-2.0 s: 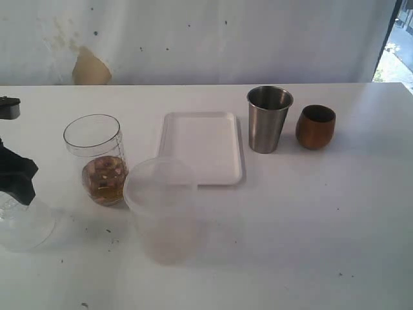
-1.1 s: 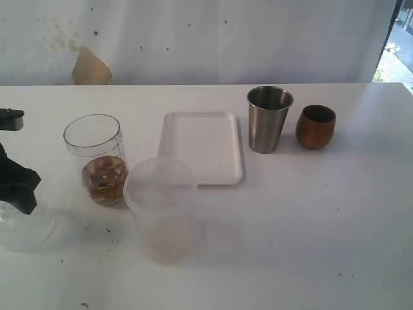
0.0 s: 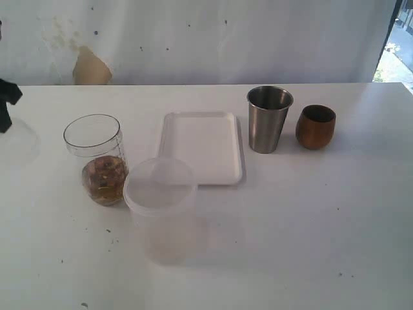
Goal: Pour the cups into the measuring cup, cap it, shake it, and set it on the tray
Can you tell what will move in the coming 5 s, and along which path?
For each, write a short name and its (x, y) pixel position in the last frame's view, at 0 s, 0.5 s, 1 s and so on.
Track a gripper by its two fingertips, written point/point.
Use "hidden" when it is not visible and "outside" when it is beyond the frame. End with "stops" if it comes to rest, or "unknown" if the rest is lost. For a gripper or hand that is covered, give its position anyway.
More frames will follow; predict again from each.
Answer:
clear domed strainer lid: (12, 142) (58, 98) (82, 85) (67, 95) (77, 118) (85, 125) (87, 125) (88, 124) (89, 123) stops
robot's left gripper: outside/(9, 127) (33, 69)/(59, 75) (55, 64)/(81, 68) (27, 67)/(56, 75) (50, 104)/(76, 110) (65, 103)/(90, 108) (63, 103)/(87, 109) (63, 87)/(88, 93) (68, 97)/(92, 104) (74, 101)/(97, 107) (74, 100)/(99, 108)

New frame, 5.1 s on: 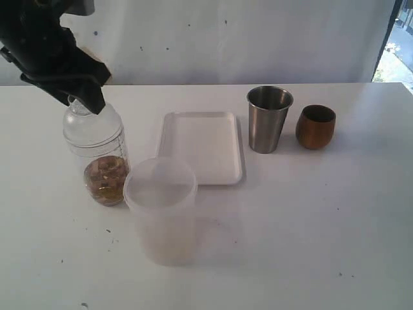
robot's left gripper: (74, 100)/(101, 108) (71, 96)/(107, 108) (88, 57)/(93, 59) (87, 102)/(87, 102) (90, 82)/(90, 82) (91, 79)/(91, 79) (93, 90)/(93, 90) (94, 79)/(94, 79) (94, 101)/(94, 101) (94, 97)/(94, 97) (88, 97)/(88, 97)

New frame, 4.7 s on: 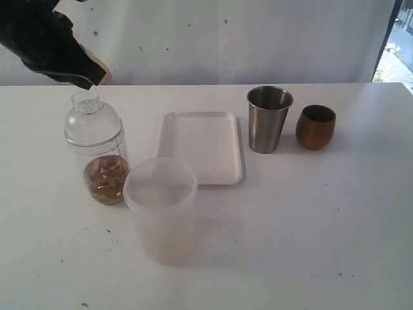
robot's left gripper: (91, 84)/(91, 84) (88, 106)/(88, 107) (91, 94)/(91, 94) (88, 98)/(88, 98) (93, 102)/(93, 102) (85, 79)/(85, 79) (38, 18)/(93, 50) (30, 15)/(95, 33) (51, 106)/(114, 133) (63, 152)/(121, 174) (65, 157)/(122, 173)

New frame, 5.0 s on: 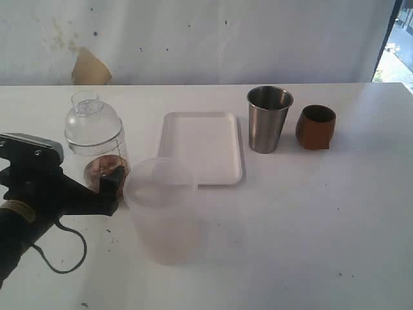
clear domed strainer lid: (93, 122) (93, 122) (83, 119) (85, 118) (86, 116) (87, 114) (87, 114) (86, 115) (88, 113) (88, 112) (66, 74)
clear measuring cup with brown contents: (100, 161) (100, 161) (93, 159) (94, 158) (95, 156) (96, 155) (95, 155) (95, 155) (96, 153) (96, 153) (79, 122)
robot's left gripper: (65, 157)/(122, 173) (77, 150)/(132, 160) (68, 151)/(123, 157) (66, 147)/(122, 153) (66, 145)/(122, 143) (73, 134)/(128, 138) (71, 134)/(127, 138) (71, 134)/(127, 138) (74, 134)/(124, 139) stops

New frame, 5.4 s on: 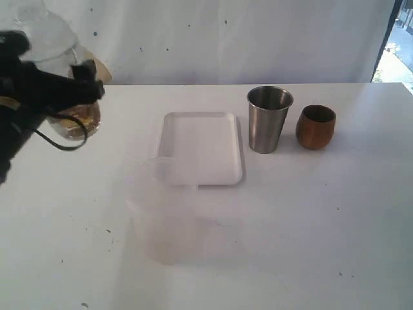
clear domed strainer lid: (44, 35) (66, 9) (35, 1) (49, 11) (53, 18) (56, 23) (64, 29) (96, 68) (125, 129) (128, 132) (127, 137)
clear measuring cup with brown contents: (63, 90) (82, 76) (56, 71) (66, 82) (67, 89) (69, 94) (73, 97) (80, 113) (87, 130) (85, 121) (83, 115)
robot's left gripper: (40, 68)/(94, 66) (55, 43)/(107, 57) (43, 40)/(93, 47) (57, 51)/(106, 62) (41, 50)/(92, 55) (48, 56)/(99, 62) (50, 57)/(101, 75) (86, 75)/(123, 120) (109, 102)/(125, 155) (115, 97)/(119, 152) (117, 96)/(115, 149)

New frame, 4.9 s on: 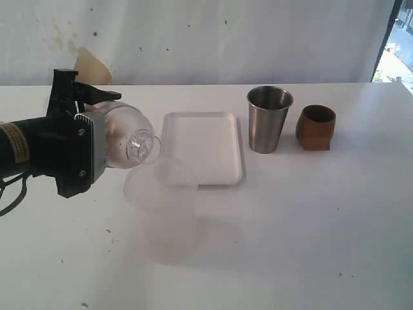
clear domed strainer lid: (128, 137) (124, 139) (121, 142) (121, 140) (121, 136) (122, 134) (121, 134) (123, 130) (124, 126) stops
clear measuring cup with brown contents: (84, 116) (80, 110) (80, 104) (82, 98) (83, 92) (84, 87) (84, 85) (86, 79) (87, 73) (88, 70) (88, 65)
robot's left gripper: (118, 97)/(116, 151) (117, 93)/(107, 142) (120, 95)/(104, 140) (122, 94)/(104, 137) (123, 89)/(105, 132) (123, 82)/(106, 124) (124, 82)/(104, 122) (125, 77)/(106, 117) (125, 71)/(108, 112) (128, 70)/(108, 107) (129, 67)/(109, 103)

